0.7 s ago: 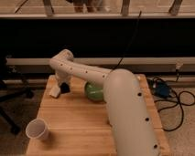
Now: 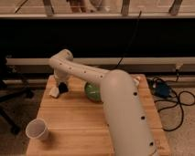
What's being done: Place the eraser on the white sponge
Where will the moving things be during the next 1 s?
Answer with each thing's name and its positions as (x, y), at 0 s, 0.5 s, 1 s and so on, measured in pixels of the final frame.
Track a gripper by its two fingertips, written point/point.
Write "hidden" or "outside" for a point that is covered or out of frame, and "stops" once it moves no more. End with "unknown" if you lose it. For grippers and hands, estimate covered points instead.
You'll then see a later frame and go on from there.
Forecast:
black eraser: (63, 88) (59, 89) (57, 90)
robot's right gripper: (64, 87)/(60, 88) (63, 88)/(53, 90) (65, 88)/(46, 92)

